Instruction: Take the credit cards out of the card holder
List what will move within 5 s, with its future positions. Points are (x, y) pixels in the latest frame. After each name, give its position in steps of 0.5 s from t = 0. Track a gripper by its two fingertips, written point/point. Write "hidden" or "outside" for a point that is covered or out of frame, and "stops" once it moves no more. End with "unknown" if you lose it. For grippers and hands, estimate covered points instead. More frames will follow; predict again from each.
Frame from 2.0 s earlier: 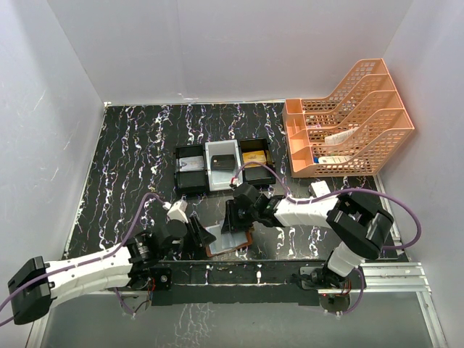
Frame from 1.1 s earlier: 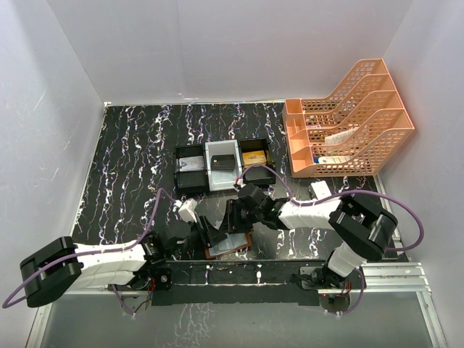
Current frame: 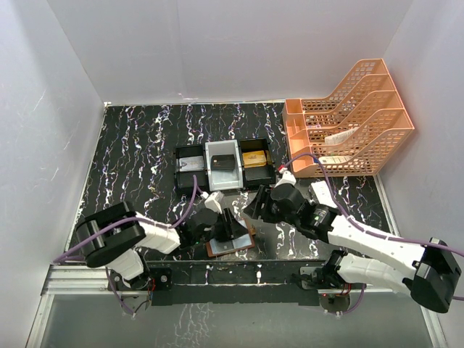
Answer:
robot's left gripper: (243, 231)/(247, 231) (242, 227)/(247, 227) (234, 224)/(239, 223) (235, 228)/(238, 227) (234, 226)/(238, 226) (223, 224)/(235, 221) (206, 232)/(212, 229) (205, 237)/(206, 236) stops
robot's right gripper: (246, 210)/(256, 212) (246, 207)/(266, 213) (239, 209)/(249, 211) (244, 236)/(245, 236) (235, 243)/(237, 243) (232, 236)/(237, 236) (220, 234)/(230, 231) (218, 240)/(228, 233) (220, 240)/(231, 230) stops

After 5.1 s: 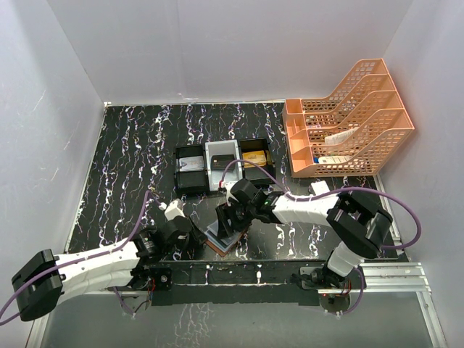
brown leather card holder: (225, 236) (228, 241) (228, 241) (228, 241) (228, 241) (228, 241) (229, 241) stops
robot's left gripper: (205, 237)/(207, 236) (205, 237)/(208, 236) (212, 230)/(218, 227) (212, 231)/(217, 228) (209, 234)/(214, 231) (211, 232)/(217, 229) (214, 231)/(219, 229) (213, 232)/(219, 230) (209, 229)/(219, 226) (219, 224)/(227, 221) (224, 228)/(229, 227)
robot's right gripper: (219, 237)/(228, 232) (223, 240)/(232, 240) stops

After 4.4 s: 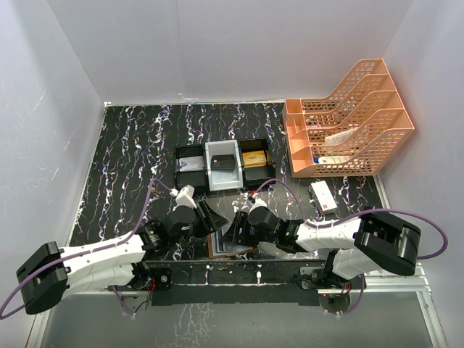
robot's left gripper: (219, 223)/(226, 220) (223, 228)/(228, 226) (226, 231)/(231, 229) (229, 232)/(234, 231) (242, 232)/(249, 231) (248, 232)/(259, 230) (241, 231)/(253, 230) (232, 231)/(241, 230) (226, 234)/(233, 233) (238, 237)/(244, 237) (227, 236)/(234, 235)
robot's right gripper: (223, 240)/(232, 241) (223, 240)/(232, 241) (221, 243)/(233, 244) (223, 239)/(238, 239) (243, 224)/(256, 225) (252, 225)/(265, 228) (257, 238)/(265, 240) (256, 229)/(263, 229) (243, 245)/(245, 245) (251, 246)/(254, 247) (241, 239)/(244, 240)

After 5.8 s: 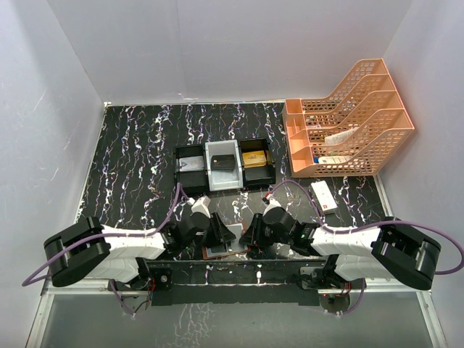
black credit card: (220, 241) (221, 241) (224, 240) (229, 239) (228, 239) (229, 239) (228, 238) (224, 234) (221, 231) (220, 225) (221, 219)
robot's left gripper: (230, 238)/(235, 236) (229, 238)/(231, 237) (229, 238)/(229, 238) (224, 238)/(224, 238) (223, 239)/(223, 239) (223, 238)/(224, 238) (228, 239)/(230, 239) (225, 238)/(225, 238) (218, 233)/(218, 233) (215, 218)/(215, 218) (219, 222)/(219, 222)
robot's right gripper: (241, 241)/(244, 241) (240, 241)/(243, 242) (240, 241)/(243, 241) (240, 241)/(243, 241) (227, 232)/(233, 232) (232, 239)/(238, 240) (232, 239)/(237, 240) (231, 238)/(238, 239) (227, 226)/(240, 226) (241, 214)/(256, 214) (231, 213)/(241, 218)

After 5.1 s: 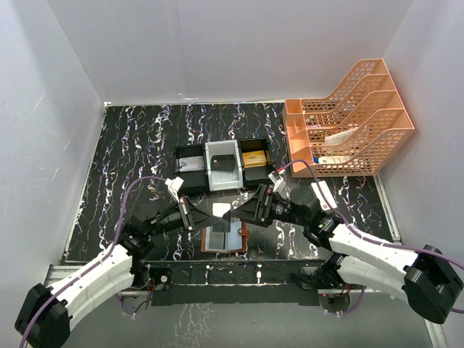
black credit card: (221, 217) (225, 204) (223, 206) (224, 204) (224, 202) (224, 199) (232, 181) (229, 168) (220, 162) hidden hidden
robot's left gripper: (219, 220)/(219, 220) (222, 204)/(222, 204) (220, 208)/(220, 208) (221, 207)/(221, 207) (222, 206)/(222, 206) (221, 209)/(224, 206) (185, 197)/(203, 191) (155, 197)/(180, 191) (142, 192)/(164, 182) stops
robot's right gripper: (231, 213)/(240, 217) (222, 205)/(227, 210) (230, 197)/(232, 198) (229, 203)/(230, 204) (227, 204)/(227, 204) (225, 203)/(225, 203) (233, 178)/(233, 178) (232, 166)/(232, 166) (228, 164)/(228, 164) (223, 156)/(223, 156) (223, 152)/(223, 152)

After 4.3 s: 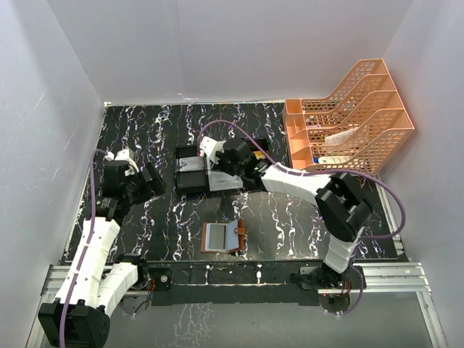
robot's right gripper: (223, 159)/(223, 159) (224, 151)/(224, 151) (223, 155)/(223, 154) (222, 157)/(222, 156) (222, 162)/(223, 158) (219, 162)/(222, 153) (212, 158)/(214, 157) (219, 171)/(222, 171) (218, 170)/(222, 169) (217, 164)/(223, 163) (215, 161)/(233, 164)

